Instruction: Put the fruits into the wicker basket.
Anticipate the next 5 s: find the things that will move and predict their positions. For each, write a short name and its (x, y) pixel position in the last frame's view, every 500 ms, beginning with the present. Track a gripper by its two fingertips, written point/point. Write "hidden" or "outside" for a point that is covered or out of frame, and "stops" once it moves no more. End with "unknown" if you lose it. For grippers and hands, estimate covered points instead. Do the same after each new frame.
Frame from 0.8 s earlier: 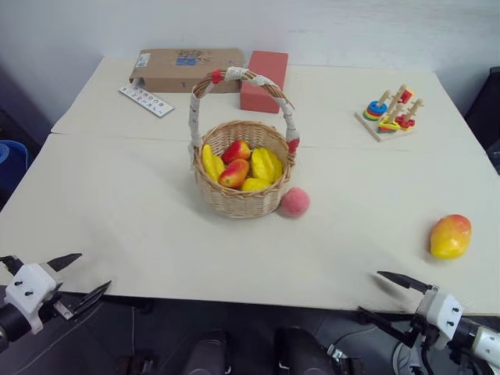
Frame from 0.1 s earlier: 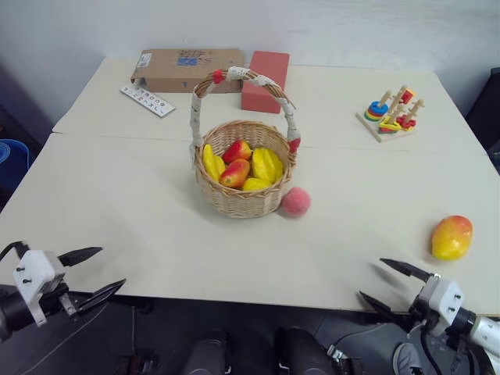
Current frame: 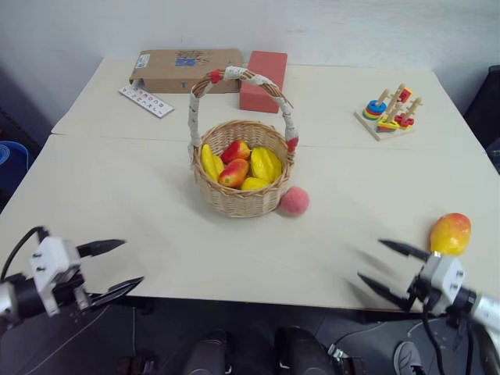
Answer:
pink peach: (295, 202) (293, 201) (272, 173) (253, 143) (269, 162) (273, 166) (273, 166) (273, 166) hidden hidden (261, 163)
large yellow-red mango: (450, 236) (450, 236) (450, 236) (450, 236) (450, 236) (450, 236) (454, 238) (454, 238) (342, 188) (249, 150) (231, 145)
left gripper: (127, 241)/(145, 277) (169, 218)/(184, 256) (178, 205)/(194, 242) (167, 198)/(187, 233) (186, 194)/(202, 231) (209, 191)/(218, 232) (214, 191)/(223, 232) (208, 191)/(221, 232) (175, 193)/(195, 226) (156, 194)/(182, 223) (158, 189)/(185, 219)
right gripper: (378, 240)/(357, 273) (312, 201)/(299, 227) (265, 156)/(254, 182) (239, 121)/(223, 151) (345, 159)/(317, 188) (452, 243)/(441, 263) (460, 258)/(459, 262) (437, 231)/(430, 226) (330, 175)/(317, 187) (238, 128)/(215, 153) (269, 131)/(247, 161)

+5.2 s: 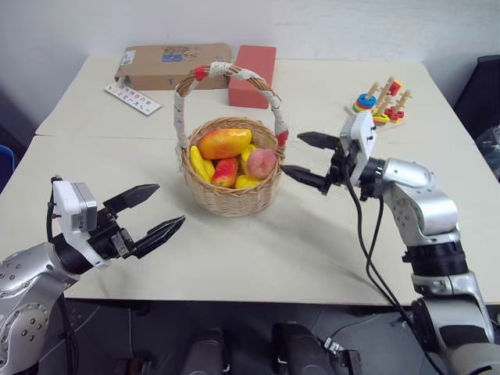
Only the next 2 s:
pink peach: (261, 163) (264, 170) (312, 173) (381, 173) (436, 173)
large yellow-red mango: (225, 143) (231, 145) (292, 147) (377, 148) (445, 149)
wicker basket with handle: (243, 155) (238, 156) (292, 157) (370, 157) (431, 156)
left gripper: (159, 186)/(186, 217) (164, 185)/(189, 216) (171, 188)/(194, 219) (175, 197)/(196, 227) (175, 219)/(193, 249)
right gripper: (297, 136)/(280, 167) (271, 137)/(265, 148) (327, 151)/(315, 159) (413, 169)/(386, 180) (473, 202)/(437, 219)

